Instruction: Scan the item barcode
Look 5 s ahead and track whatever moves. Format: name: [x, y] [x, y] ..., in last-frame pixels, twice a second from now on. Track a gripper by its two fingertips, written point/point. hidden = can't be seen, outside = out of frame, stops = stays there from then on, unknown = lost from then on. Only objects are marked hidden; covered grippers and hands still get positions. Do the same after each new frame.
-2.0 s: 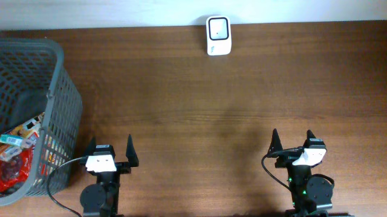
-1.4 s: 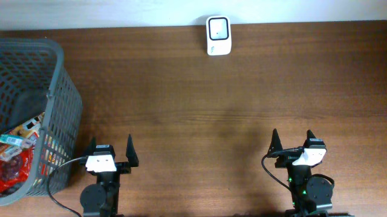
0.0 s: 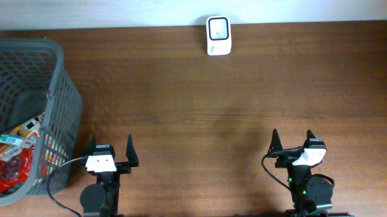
small teal tissue pack: [16, 141] [16, 141] [16, 141] [16, 141] hidden hidden hidden hidden hidden [181, 120] [181, 120]
robot's left gripper: [95, 138]/[128, 136] [97, 126]/[136, 134] [57, 83]/[106, 88] outside outside/[16, 132] [10, 149]/[27, 133] [6, 122]/[8, 120] [82, 51]/[85, 50] [182, 117]/[184, 117] [165, 111]/[187, 112] outside/[3, 80]

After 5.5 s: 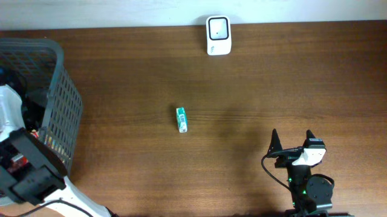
large yellow packet: [25, 133] [63, 87] [100, 42] [161, 64] [228, 104] stops
small orange pack: hidden hidden [15, 148] hidden hidden hidden hidden hidden hidden hidden [192, 90]
robot's left gripper: [28, 145]/[45, 127] [39, 131]/[39, 131] [51, 9]/[51, 9] [230, 77]/[230, 77] [65, 38]/[103, 22] outside/[14, 104] [8, 156]/[27, 134] [23, 146]/[23, 146] [88, 39]/[88, 38] [191, 94]/[209, 96] [47, 43]/[90, 25]

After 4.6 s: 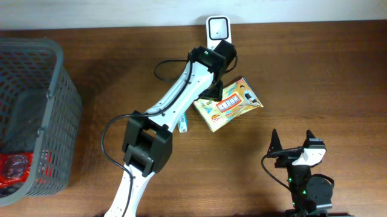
large yellow packet: [228, 104] [228, 104] [228, 104] [228, 104] [228, 104] [228, 104] [228, 104] [229, 106] [232, 109] [234, 112] [234, 112]
red snack bag: [15, 168] [15, 168] hidden hidden [38, 17] [99, 46] [175, 82] [216, 108] [204, 117] [194, 125] [194, 125]
robot's left gripper: [186, 94]/[211, 97] outside/[32, 46] [25, 166]/[38, 138] [35, 162]/[35, 162] [0, 61]/[0, 61] [198, 86]/[198, 86] [197, 83]/[228, 89] [224, 105]/[224, 105] [225, 88]/[225, 88] [217, 82]/[243, 87] [133, 51]/[164, 51]

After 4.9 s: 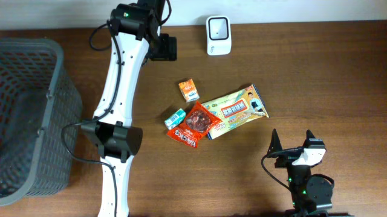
small teal tissue pack: [175, 119] [175, 119] [175, 119] [175, 119] [175, 119] [175, 119] [175, 119] [175, 119] [175, 119] [173, 115] [171, 111]
large yellow packet: [234, 112] [234, 112] [234, 112] [233, 112] [233, 113] [241, 112] [250, 111] [265, 113] [284, 116] stops
red snack bag: [194, 125] [194, 125] [194, 125] [194, 125] [194, 125] [194, 125] [194, 125] [194, 125] [194, 125] [199, 124] [205, 124]
robot's left gripper: [140, 57]/[170, 56] [126, 58]/[156, 57] stops
robot's right gripper: [276, 130]/[306, 131] [268, 130]/[293, 126] [234, 102]/[250, 91] [234, 116]/[247, 126] [223, 110]/[239, 118] [193, 120]/[216, 116] [226, 91]/[247, 96] [260, 109]/[272, 112] [203, 120]/[217, 121] [204, 102]/[226, 99] [202, 125]/[203, 125]

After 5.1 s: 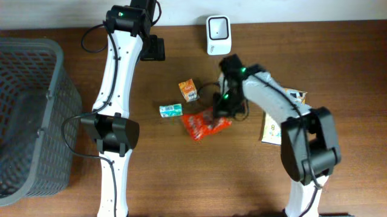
small orange pack: [189, 90] [189, 90] [189, 90] [189, 90] [189, 90] [189, 90] [189, 90] [193, 92] [212, 98] [238, 102] [238, 102]
red snack bag: [206, 124] [259, 116] [249, 113] [239, 100] [244, 102] [249, 104] [234, 94] [208, 81] [192, 78] [204, 89] [203, 88]
robot's left gripper: [127, 59]/[157, 58] [127, 58]/[157, 58] [127, 58]/[157, 58] [188, 79]/[202, 79] [229, 89]/[233, 89] [208, 89]/[218, 89] [243, 114]/[245, 114] [185, 67]/[185, 67] [157, 76]/[157, 76] [166, 83]/[190, 84] [149, 82]/[176, 78]
robot's right gripper: [218, 116]/[218, 116] [290, 108]/[290, 108] [240, 116]/[240, 116] [250, 82]/[250, 82] [245, 77]/[245, 77] [251, 78]/[273, 83] [268, 76]/[296, 83] [268, 76]/[297, 82] [268, 75]/[296, 81] [255, 71]/[281, 78] [215, 82]/[220, 82]

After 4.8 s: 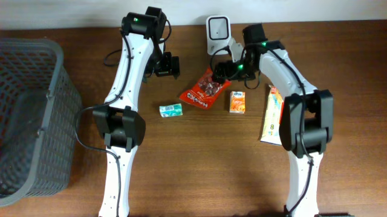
small orange pack: [238, 102] [238, 103] [238, 104] [238, 105] [239, 107] [231, 107] [231, 107] [231, 107] hidden hidden hidden
red snack bag: [204, 89] [206, 85] [233, 82] [255, 88] [265, 100] [240, 104] [240, 104] [240, 104] [207, 95] [193, 90] [207, 89]
robot's left gripper: [149, 82]/[176, 78] [149, 81]/[176, 77] [166, 82]/[191, 79] [206, 87]/[212, 86] [169, 86]/[180, 85] [158, 90]/[172, 89] [196, 91]/[200, 91] [215, 93]/[215, 93] [220, 98]/[220, 98] [160, 66]/[161, 66] [143, 67]/[148, 66]
robot's right gripper: [212, 80]/[233, 78] [235, 72]/[236, 72] [234, 79]/[252, 83] [237, 82]/[237, 82] [275, 88]/[275, 88] [207, 101]/[234, 95] [258, 76]/[286, 81] [277, 66]/[305, 74] [303, 67]/[330, 80] [222, 77]/[245, 84] [189, 92]/[198, 94]

